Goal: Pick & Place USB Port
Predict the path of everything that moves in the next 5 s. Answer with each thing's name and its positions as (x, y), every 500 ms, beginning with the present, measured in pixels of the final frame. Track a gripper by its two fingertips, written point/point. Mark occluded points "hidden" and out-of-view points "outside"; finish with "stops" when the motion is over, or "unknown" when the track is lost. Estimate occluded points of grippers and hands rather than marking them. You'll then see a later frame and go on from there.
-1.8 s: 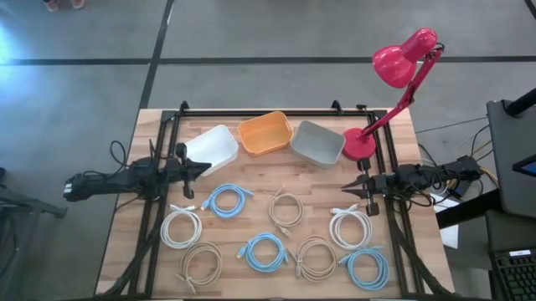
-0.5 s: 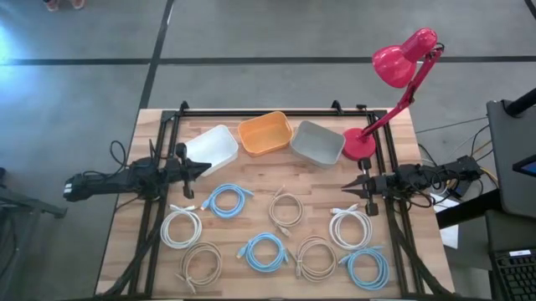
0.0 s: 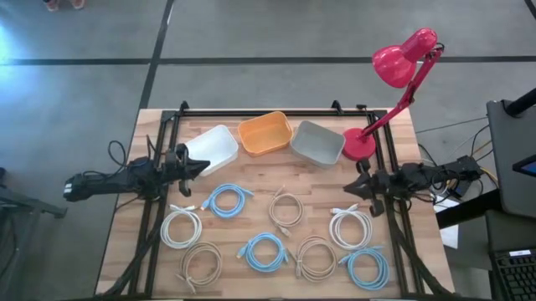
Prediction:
coiled blue cable: (227, 201) (227, 201) (227, 201) (227, 201) (227, 201) (228, 200) (233, 194) (226, 162) (213, 140) (210, 140) (214, 143)
robot's left gripper: (211, 165)/(211, 165) (212, 169)/(212, 169) (215, 166)/(215, 171) (223, 177)/(225, 184) (231, 182)/(232, 189) (232, 184)/(232, 191) (234, 185)/(234, 186) (230, 147)/(231, 148) (204, 127)/(205, 128) (202, 131)/(203, 132) (204, 134)/(206, 136)
robot's right gripper: (344, 190)/(343, 189) (350, 170)/(350, 169) (341, 166)/(342, 160) (315, 180)/(317, 170) (298, 187)/(300, 177) (291, 191)/(293, 181) stops

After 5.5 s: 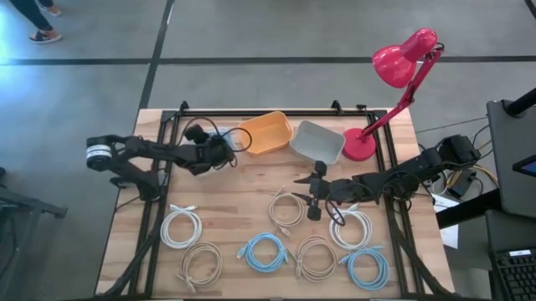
coiled blue cable: (265, 253) (265, 253) (265, 253) (265, 253) (265, 253) (261, 250) (251, 214) (223, 158) (221, 153) (219, 149) (217, 147)
robot's left gripper: (209, 133)/(214, 139) (211, 127)/(216, 134) (249, 186)/(249, 195) (262, 224)/(260, 233) (269, 230)/(268, 241) (267, 233)/(266, 238) (249, 194)/(250, 196) (214, 141)/(215, 143) (203, 133)/(205, 134) (206, 136)/(208, 138) (201, 133)/(208, 138)

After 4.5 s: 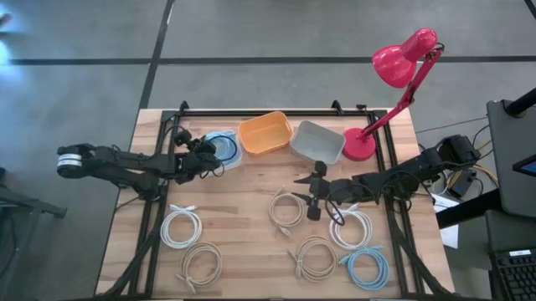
coiled blue cable: (367, 268) (367, 268) (367, 268) (367, 268) (367, 268) (367, 268) (367, 268) (341, 238) (316, 208) (291, 178) (283, 172)
robot's left gripper: (206, 136)/(208, 138) (201, 133)/(208, 138) (203, 131)/(211, 137) (201, 136)/(208, 143) (206, 130)/(214, 137) (208, 129)/(215, 136) (209, 129)/(217, 135) (210, 129)/(217, 136) (230, 137)/(236, 144) (245, 158)/(247, 167) (251, 162)/(252, 172)
robot's right gripper: (291, 192)/(293, 183) (291, 193)/(293, 183) (292, 192)/(294, 182) (298, 210)/(299, 200) (329, 245)/(332, 237) (363, 257)/(368, 250) (372, 260)/(376, 252) (368, 268)/(369, 268) (326, 228)/(327, 226) (301, 168)/(303, 167) (288, 152)/(289, 151)

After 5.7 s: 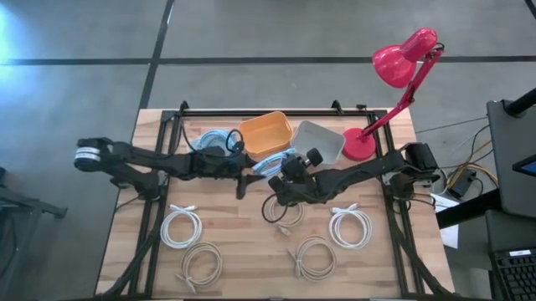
coiled blue cable: (273, 163) (252, 156) (231, 149) (224, 148) (219, 145) stops
robot's left gripper: (265, 166)/(266, 175) (261, 168)/(261, 169) (228, 151)/(229, 152) (218, 155)/(218, 156) (214, 154)/(216, 156) (209, 151)/(211, 153) (204, 145)/(210, 151) (195, 134)/(203, 141) (201, 131)/(208, 139) (214, 141)/(219, 149) (218, 147)/(222, 155)
robot's right gripper: (284, 156)/(285, 155) (280, 164)/(284, 160) (278, 171)/(283, 165) (278, 170)/(283, 165) (278, 170)/(283, 165) (279, 170)/(283, 165) (278, 170)/(283, 165) (279, 170)/(283, 166) (277, 176)/(281, 171) (274, 194)/(278, 185) (281, 200)/(285, 191)

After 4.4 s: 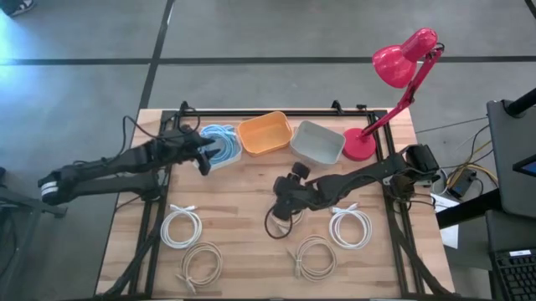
small coiled beige cable: (286, 211) (286, 211) (285, 211) (282, 213) (282, 205) (296, 159) (311, 139) (323, 138) (322, 143) stops
robot's right gripper: (275, 191)/(279, 182) (278, 201)/(281, 192) (287, 202)/(292, 194) (288, 199)/(289, 198) (288, 190)/(288, 189) (308, 147)/(309, 147) (326, 127)/(327, 127) (340, 133)/(341, 133) (333, 135)/(337, 135) (324, 142)/(332, 139) (306, 168)/(311, 161)

